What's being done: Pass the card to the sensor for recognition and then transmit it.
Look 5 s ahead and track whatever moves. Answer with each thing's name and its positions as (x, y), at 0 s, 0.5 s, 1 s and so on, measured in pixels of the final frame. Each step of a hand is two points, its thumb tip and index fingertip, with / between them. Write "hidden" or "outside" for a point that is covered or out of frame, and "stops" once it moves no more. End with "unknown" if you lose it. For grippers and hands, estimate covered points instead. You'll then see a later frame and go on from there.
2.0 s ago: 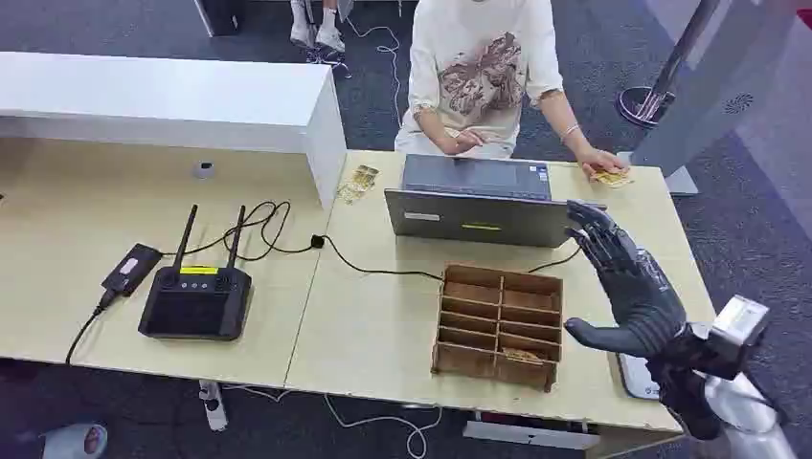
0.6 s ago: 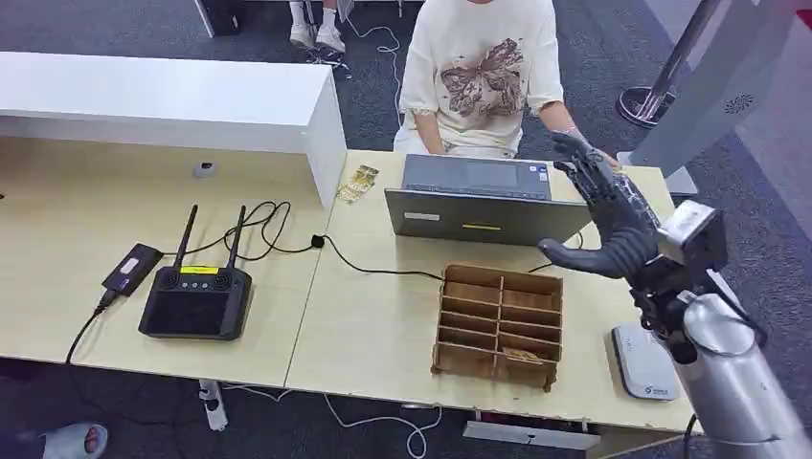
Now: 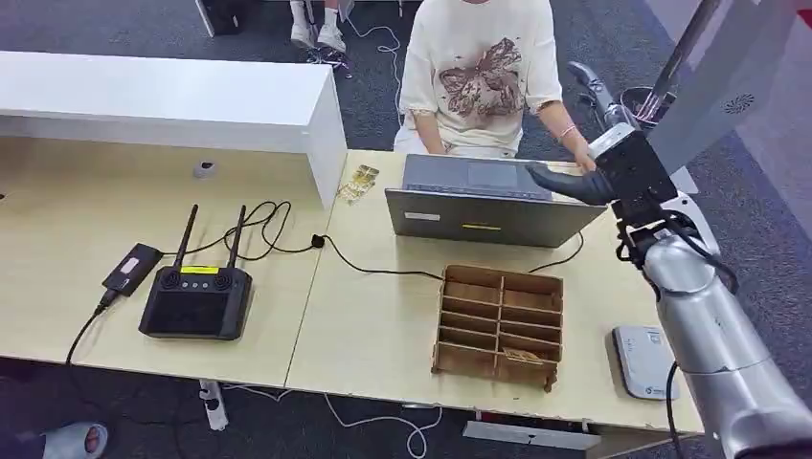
gold card: hidden (566, 122) (556, 103) hidden hidden hidden hidden hidden (625, 95) (618, 103) (667, 106)
right robot hand: (525, 166)/(570, 63) (520, 166)/(561, 64) (546, 131)/(570, 38) (570, 122)/(593, 42) (580, 117)/(599, 44) (594, 117)/(606, 71) (604, 115)/(614, 81) (610, 111)/(621, 80) (617, 108)/(629, 79) (624, 106)/(641, 86) (674, 110)/(705, 98)
human hand on the right: (586, 169)/(605, 170) (566, 131)/(583, 139) (548, 99)/(572, 104) (548, 93)/(574, 98) (551, 98)/(572, 106) (570, 103)/(589, 108) (580, 118)/(595, 122) (585, 139)/(594, 144) (589, 160)/(592, 166) (590, 166)/(590, 175) (596, 169)/(601, 174)

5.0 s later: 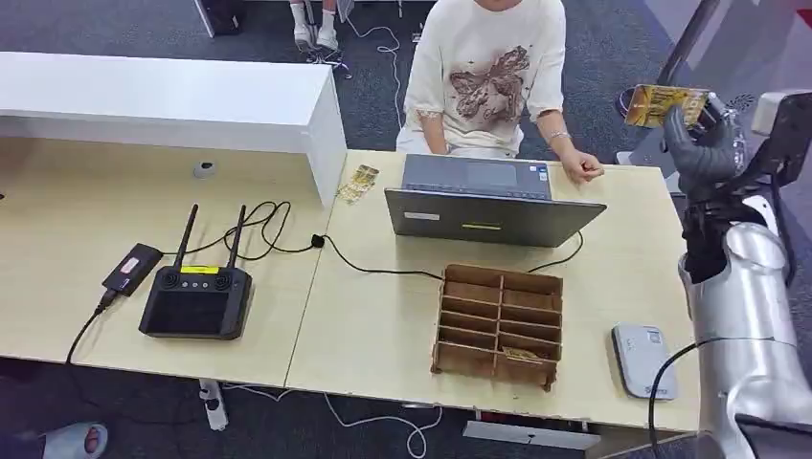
gold card: (667, 106) (697, 110) hidden hidden hidden hidden (787, 333) (767, 336) (741, 340) (721, 343) (695, 346)
right robot hand: (674, 110)/(705, 98) (704, 114)/(737, 104) outside outside outside outside (804, 336)/(810, 330) (781, 338)/(801, 327) (752, 341)/(777, 326) (730, 345)/(754, 330) (704, 348)/(727, 333)

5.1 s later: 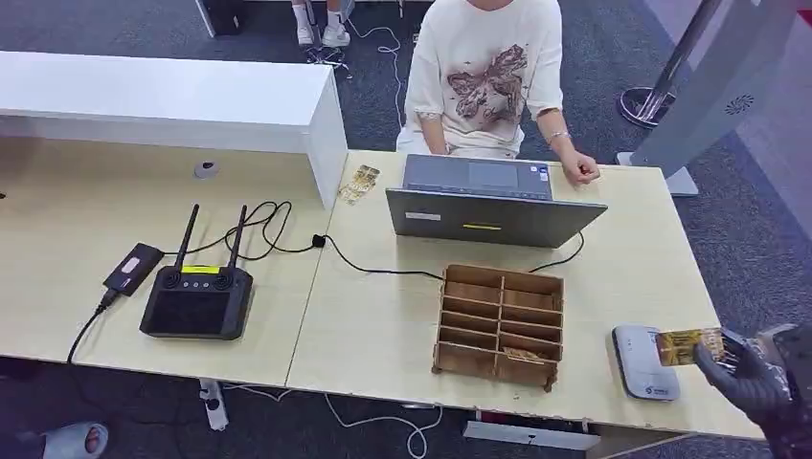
gold card: (690, 346) (678, 352) (675, 358) (676, 364) (677, 370) (679, 374) (679, 375) (680, 375) (681, 366) (684, 359) (687, 352)
right robot hand: (699, 349)/(722, 333) (686, 355)/(708, 339) (683, 361)/(706, 346) (683, 367)/(706, 353) (683, 372)/(707, 360) (685, 377)/(709, 365) (684, 377)/(708, 365) (686, 377)/(710, 365) (688, 366)/(708, 355) (691, 359)/(713, 348) (695, 352)/(718, 343)

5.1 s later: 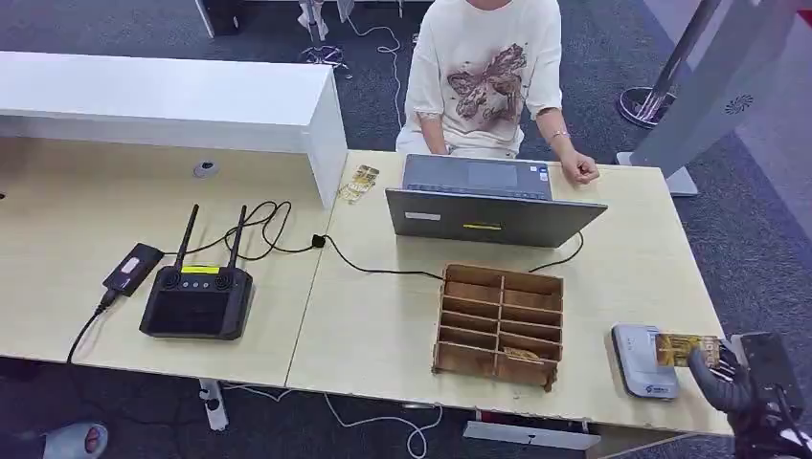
gold card: (688, 351) (712, 330) (720, 289) (712, 220) (660, 137) (573, 67) (520, 97) (538, 98) (543, 95) (544, 93) (557, 113)
right robot hand: (695, 351)/(719, 342) (720, 334)/(747, 322) (728, 293)/(760, 279) (721, 224)/(755, 205) (668, 144)/(696, 116) (574, 80)/(588, 42) (525, 104)/(524, 71) (544, 104)/(544, 71) (549, 104)/(551, 71) (554, 108)/(549, 67) (556, 100)/(581, 23)
human hand on the right: (591, 169)/(595, 175) (591, 169)/(595, 175) (592, 169)/(596, 175) (592, 169)/(595, 175) (590, 169)/(594, 175) (590, 169)/(594, 175) (588, 165)/(593, 172) (572, 148)/(581, 158) (537, 105)/(552, 112) (537, 96)/(553, 104) (558, 111)/(572, 121)

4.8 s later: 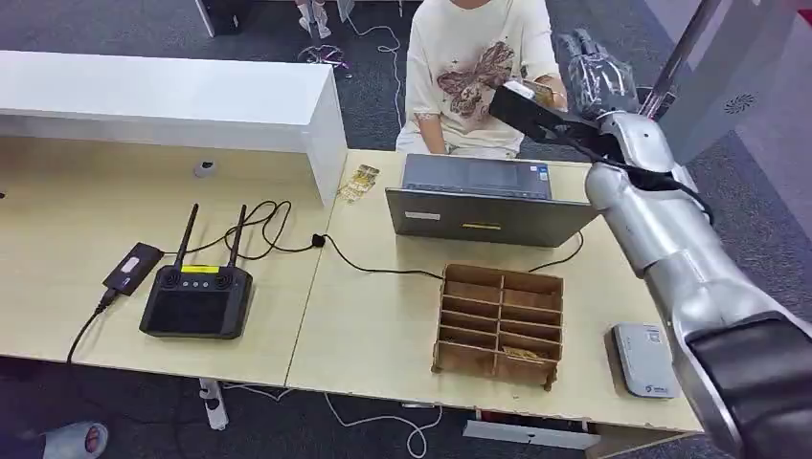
gold card: (540, 95) (581, 141) (580, 175) stops
right robot hand: (544, 113)/(562, 37) (574, 81)/(610, 1) (595, 98)/(642, 5) (706, 251)/(733, 159) (767, 382)/(796, 294) (664, 428)/(721, 354) (562, 415)/(612, 347) (529, 412)/(561, 346) (512, 414)/(524, 348) (507, 412)/(515, 346) (506, 408)/(514, 341)
human hand on the right: (543, 91)/(557, 103) (580, 139)/(595, 150) (593, 167)/(603, 180) (594, 171)/(601, 184) stops

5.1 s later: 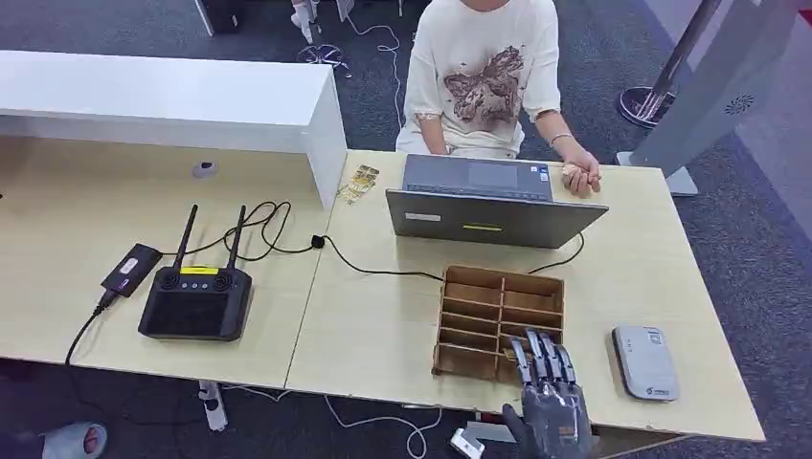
gold card: (521, 356) (521, 356) (521, 356) (521, 356) (521, 356) (521, 356) (522, 354) (522, 340) (523, 335) (511, 339) (495, 345)
wooden desk organizer: (499, 326) (499, 326) (499, 326) (499, 326) (499, 326) (499, 326) (499, 326) (500, 328) (500, 328) (490, 333) (477, 339)
right robot hand: (506, 407)/(514, 340) (516, 389)/(525, 321) (519, 387)/(527, 317) (519, 379)/(530, 314) (521, 373)/(530, 315) (522, 370)/(530, 317) (524, 365)/(529, 328) (526, 355)/(533, 335) (527, 351)/(534, 337) (512, 351)/(519, 335) (492, 351)/(499, 335)

